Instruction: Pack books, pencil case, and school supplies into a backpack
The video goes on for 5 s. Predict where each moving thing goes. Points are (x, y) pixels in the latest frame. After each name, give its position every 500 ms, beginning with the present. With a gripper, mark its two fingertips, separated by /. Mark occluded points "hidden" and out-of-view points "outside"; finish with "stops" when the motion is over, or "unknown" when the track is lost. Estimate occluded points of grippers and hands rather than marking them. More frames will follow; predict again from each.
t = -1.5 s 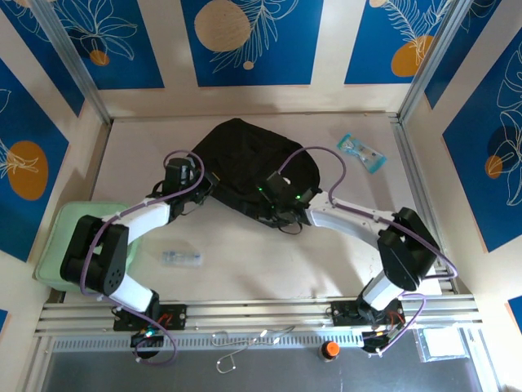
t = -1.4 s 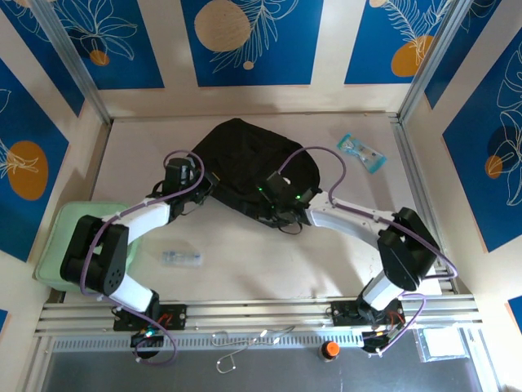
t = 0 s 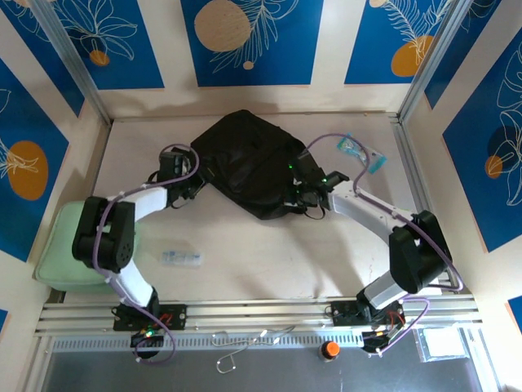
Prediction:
black backpack: (250, 164) (235, 161) (235, 161) (235, 161) (236, 161) (236, 162) (245, 163) (250, 168) stops
left gripper: (213, 176)/(210, 179) (208, 185)/(199, 198) (220, 193)/(214, 207) (222, 196)/(219, 205) (223, 197)/(221, 202) (223, 197)/(220, 201) (223, 184)/(221, 187) (207, 177)/(201, 186) (214, 203)/(207, 212) (218, 209)/(213, 216) (221, 215)/(218, 220)
right gripper: (285, 200)/(285, 204) (245, 193)/(246, 200) (233, 207)/(235, 215) (242, 210)/(244, 216) (259, 209)/(260, 215) (280, 198)/(281, 203) (277, 214)/(277, 223) (244, 226)/(246, 235) (237, 224)/(240, 233) (241, 219)/(243, 226) (248, 212)/(250, 217)

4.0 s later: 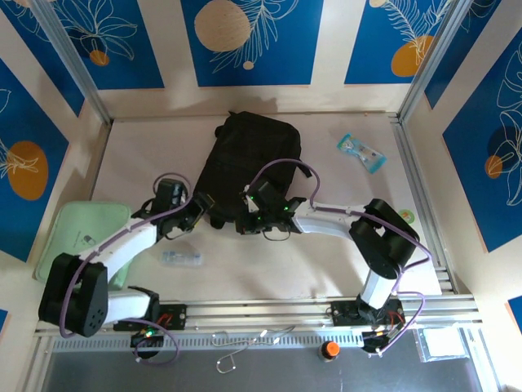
black backpack: (249, 168) (249, 168) (249, 168) (249, 168) (251, 170) (259, 178) (263, 183) (262, 186) (259, 193) (257, 201) (257, 202)
left gripper: (214, 203)/(207, 212) (218, 210)/(213, 217) (221, 215)/(218, 220) (221, 215)/(219, 219) (223, 212)/(221, 217) (232, 203)/(231, 211) (246, 198)/(246, 207) (265, 193)/(264, 201) (268, 184)/(267, 191) (270, 174)/(269, 182) (274, 180)/(272, 186)
right gripper: (237, 224)/(240, 233) (241, 219)/(243, 225) (250, 212)/(251, 217) (270, 199)/(271, 204) (285, 187)/(285, 191) (290, 183)/(290, 190) (286, 180)/(286, 188) (277, 178)/(276, 187) (286, 177)/(285, 186) (295, 176)/(293, 185) (297, 180)/(296, 188)

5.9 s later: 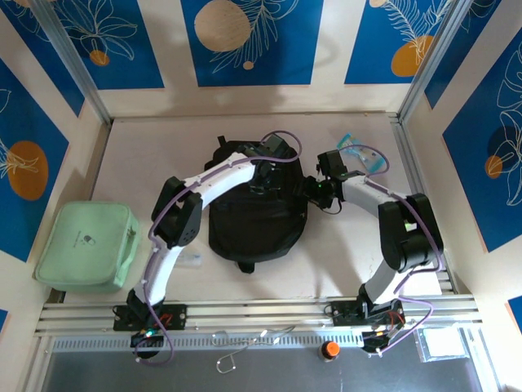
black backpack: (257, 202) (257, 202) (256, 198) (254, 195) (254, 195) (255, 194) (259, 190) stops
small clear plastic case: (182, 259) (182, 259) (182, 259) (182, 259) (182, 259) (182, 259) (182, 259) (182, 259) (183, 256) (196, 227) (223, 200)
left gripper: (281, 194)/(278, 196) (264, 189)/(262, 192) (239, 189)/(236, 191) (216, 184)/(214, 190) (203, 195)/(201, 203) (194, 219)/(185, 231) (188, 241)/(161, 269) (188, 248)/(167, 271) (184, 252)/(176, 260) (198, 222)/(190, 229) (225, 193)/(217, 201)
right gripper: (298, 189)/(299, 194) (298, 189)/(299, 194) (294, 180)/(295, 185) (289, 171)/(290, 177) (271, 182)/(271, 191) (272, 197)/(273, 203) (279, 190)/(280, 196) (277, 189)/(277, 195) (277, 189)/(277, 196) (267, 192)/(267, 202) (257, 193)/(261, 209)

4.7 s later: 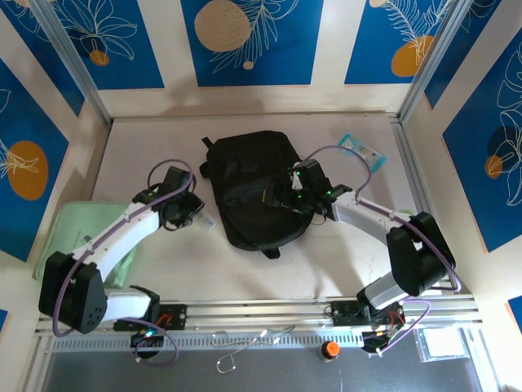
small clear plastic case: (200, 217) (232, 194) (238, 194) (241, 191) (270, 188) (291, 188) (290, 189) (284, 184) (279, 181) (276, 179) (274, 190)
left gripper: (202, 212)/(195, 219) (234, 185)/(225, 194) (239, 185)/(230, 195) (246, 177)/(226, 200) (251, 170)/(238, 186) (259, 173)/(256, 182) (261, 181)/(257, 191) (265, 191)/(262, 199) (264, 191)/(261, 198) (258, 189)/(255, 195) (260, 196)/(256, 202)
right gripper: (264, 193)/(264, 203) (254, 194)/(260, 211) (246, 194)/(250, 208) (248, 197)/(250, 204) (274, 194)/(275, 201) (293, 194)/(294, 203) (292, 194)/(293, 203) (287, 190)/(288, 199) (282, 186)/(283, 195) (279, 184)/(279, 192) (277, 194)/(277, 202)

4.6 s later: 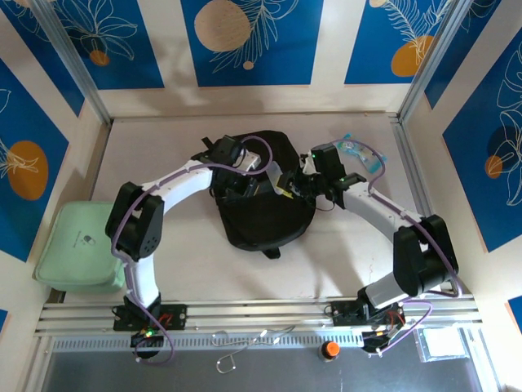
black backpack: (259, 190) (261, 194) (263, 197) (264, 197) (267, 198) (270, 195) (272, 193) stops
small clear plastic case: (276, 178) (274, 194) (273, 203) (275, 204) (278, 204) (280, 199) (281, 194) (286, 192) stops
left gripper: (257, 189)/(254, 195) (260, 198)/(257, 204) (262, 201)/(258, 207) (263, 192)/(258, 199) (266, 187)/(262, 192) (266, 188)/(262, 193) (266, 189)/(263, 194) (265, 192)/(262, 197) (267, 191)/(264, 196) (274, 190)/(268, 197) (276, 192)/(270, 199)
right gripper: (278, 183)/(278, 191) (277, 198)/(277, 206) (277, 207)/(276, 216) (279, 208)/(278, 216) (282, 208)/(281, 215) (285, 202)/(283, 210) (287, 197)/(285, 204) (292, 194)/(289, 201) stops

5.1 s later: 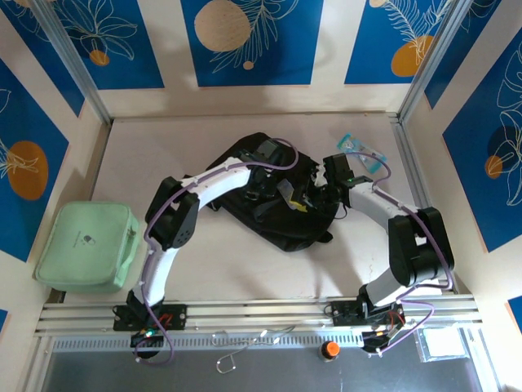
small clear plastic case: (288, 194) (288, 194) (278, 193) (275, 190) (274, 190) hidden hidden hidden hidden hidden hidden
left gripper: (276, 192)/(271, 198) (270, 189)/(267, 193) (268, 187)/(265, 192) (268, 187)/(264, 192) (268, 187)/(264, 192) (251, 182)/(248, 189) (234, 176)/(232, 186) (221, 175)/(219, 186) (213, 176)/(210, 187) (214, 177)/(212, 187) (222, 184)/(208, 199)
right gripper: (293, 197)/(290, 203) (293, 197)/(290, 203) (282, 192)/(280, 199) (279, 188)/(285, 201) (286, 192)/(285, 199) (275, 190)/(274, 198) (262, 188)/(263, 197) (249, 192)/(252, 201) (238, 200)/(244, 208) (240, 205)/(245, 212) (245, 198)/(249, 205)

